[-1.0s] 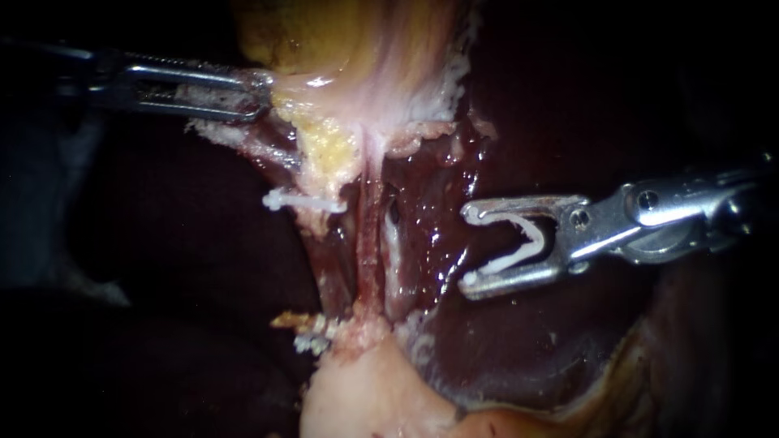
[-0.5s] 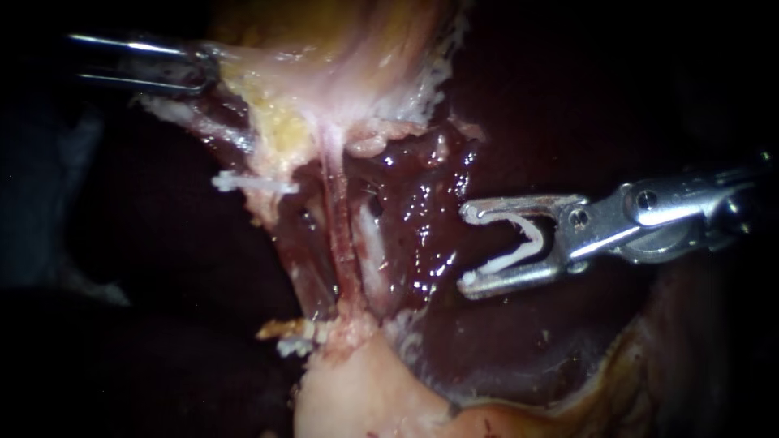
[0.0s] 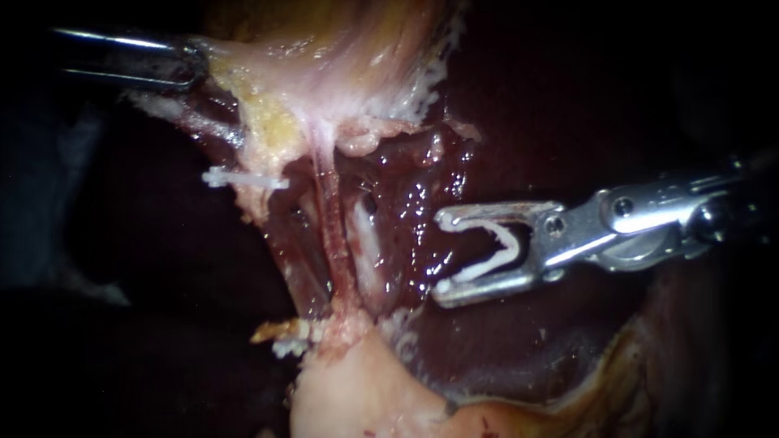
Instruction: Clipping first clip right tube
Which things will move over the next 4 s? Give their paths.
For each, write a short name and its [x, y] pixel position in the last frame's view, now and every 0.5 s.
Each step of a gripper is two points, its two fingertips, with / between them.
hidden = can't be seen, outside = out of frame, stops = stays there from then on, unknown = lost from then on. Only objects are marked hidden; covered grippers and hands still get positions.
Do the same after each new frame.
white surgical clip: [484, 253] [430, 267] [385, 277] [346, 284] [340, 297] [333, 335] [332, 337] [329, 331] [326, 313]
right gripper: [438, 219]/[435, 294] [387, 239]/[382, 308] [343, 252]/[339, 317] [304, 263]/[300, 327] [296, 278]/[294, 341] [286, 311]/[290, 382] [282, 318]/[287, 388] [281, 327]/[286, 364] [279, 315]/[280, 327]

